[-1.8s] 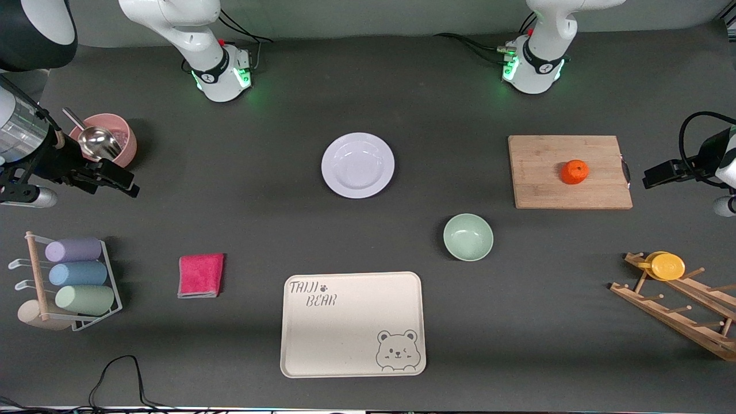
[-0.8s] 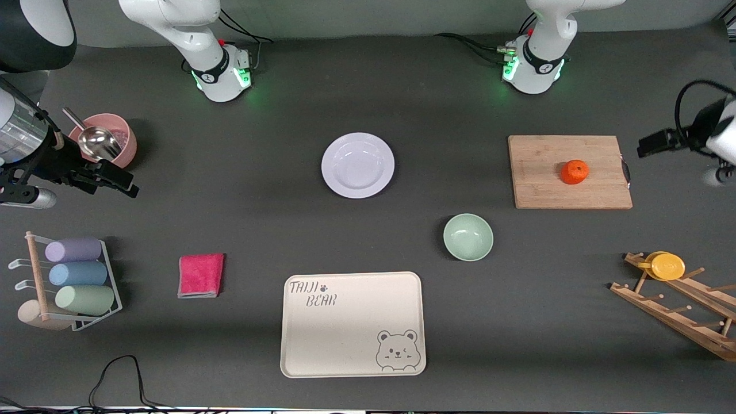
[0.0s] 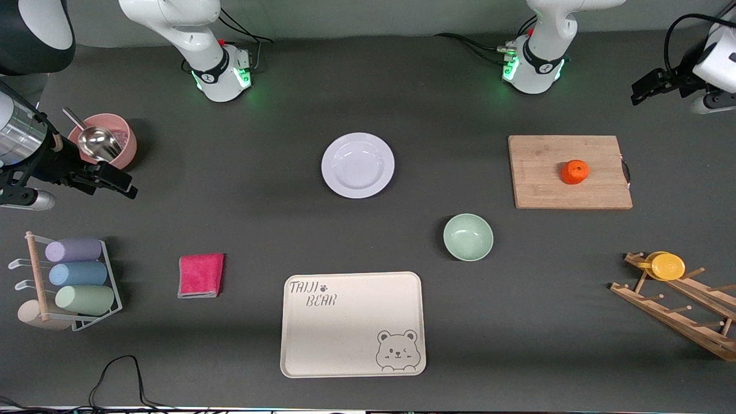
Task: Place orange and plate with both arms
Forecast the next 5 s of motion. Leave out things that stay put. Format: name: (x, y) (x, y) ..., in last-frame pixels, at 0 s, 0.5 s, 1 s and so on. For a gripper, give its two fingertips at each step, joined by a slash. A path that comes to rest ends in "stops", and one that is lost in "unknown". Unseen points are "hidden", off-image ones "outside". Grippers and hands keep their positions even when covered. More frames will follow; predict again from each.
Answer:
orange: (574, 171) (574, 171) (574, 171) (574, 171) (574, 171) (574, 172) (587, 164) (620, 143) (626, 127) (511, 134) (427, 139)
robot's left gripper: (635, 101)/(680, 94) (614, 137)/(655, 131) (581, 164)/(615, 159) (566, 169)/(597, 165) (559, 171)/(589, 167) (563, 172)/(583, 169) (566, 172)/(586, 168) (605, 150)/(630, 146) (621, 123)/(653, 120) (511, 130)/(541, 125) (389, 140)/(415, 134)

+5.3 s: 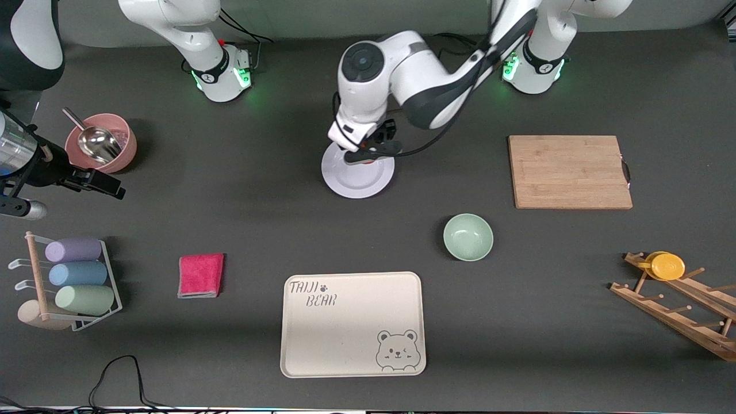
robot's left gripper: (353, 149)/(377, 144) (348, 166)/(368, 161) (347, 168)/(366, 164) (345, 168)/(369, 163) (356, 180)/(385, 173) (420, 195)/(457, 189) (511, 196)/(554, 190) (605, 191)/(651, 185) (641, 185)/(688, 180) (645, 162)/(695, 158) (619, 158)/(666, 156)
robot's right gripper: (83, 188)/(122, 195) (128, 216)/(166, 219) (142, 221)/(180, 222) (124, 224)/(163, 226) (119, 223)/(159, 223) (123, 223)/(162, 222) (126, 221)/(165, 220) (139, 214)/(177, 212) (201, 202)/(232, 196) (255, 190)/(279, 186) (279, 191)/(294, 188)

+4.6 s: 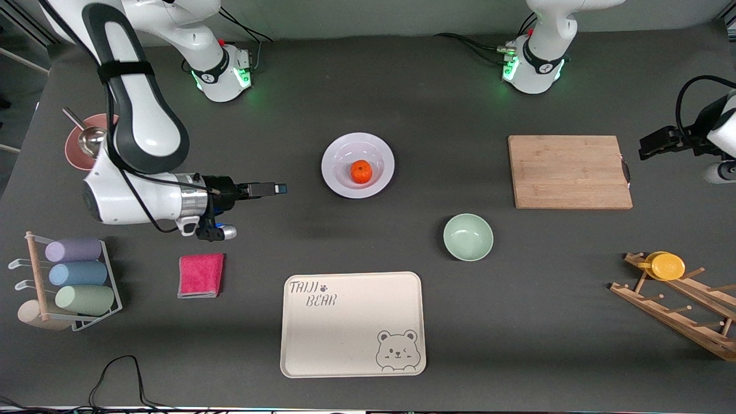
orange: (361, 171) (361, 171) (361, 171) (361, 171) (361, 171) (361, 171) (363, 171) (364, 171) (367, 176) (370, 182) (369, 207)
pale lavender plate: (358, 164) (358, 164) (358, 164) (358, 164) (358, 164) (358, 164) (360, 164) (361, 164) (363, 167) (365, 171) (365, 195)
robot's left gripper: (643, 156)/(693, 152) (617, 161)/(663, 159) (607, 164)/(653, 163) stops
robot's right gripper: (264, 190)/(285, 188) (282, 189)/(296, 186) (298, 186)/(310, 180) (308, 182)/(319, 176) (321, 176)/(332, 170) (321, 175)/(331, 170) (328, 174)/(338, 168) (334, 172)/(339, 169) (337, 171)/(338, 171) (338, 176)/(339, 175) (343, 186)/(344, 185)

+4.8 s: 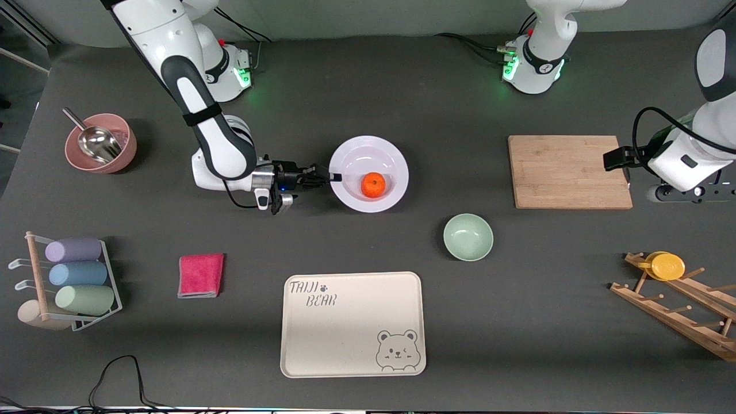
orange: (373, 185) (365, 238) (357, 291) (358, 314) (360, 335) (360, 336) (364, 331) (368, 327) stops
pale lavender plate: (368, 174) (360, 225) (352, 277) (354, 301) (356, 324) stops
robot's right gripper: (341, 178)/(342, 177) (337, 215)/(338, 214) (320, 278)/(320, 278) (320, 318)/(321, 318) (324, 325)/(325, 324) (325, 323)/(326, 323) (325, 323)/(326, 323) (312, 327)/(323, 318) (291, 336)/(311, 316) (225, 311)/(250, 290) (152, 246)/(188, 235)

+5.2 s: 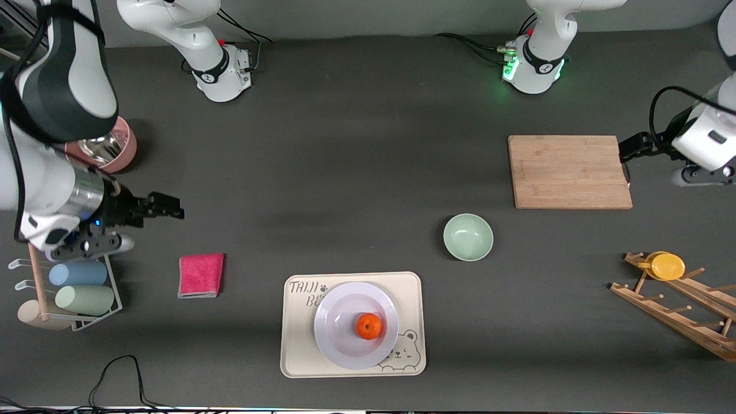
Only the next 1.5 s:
robot's left gripper: (624, 158)/(671, 156) (639, 149)/(687, 144) stops
robot's right gripper: (144, 222)/(181, 214) (99, 190)/(139, 187) (88, 187)/(128, 184) (86, 182)/(129, 179)

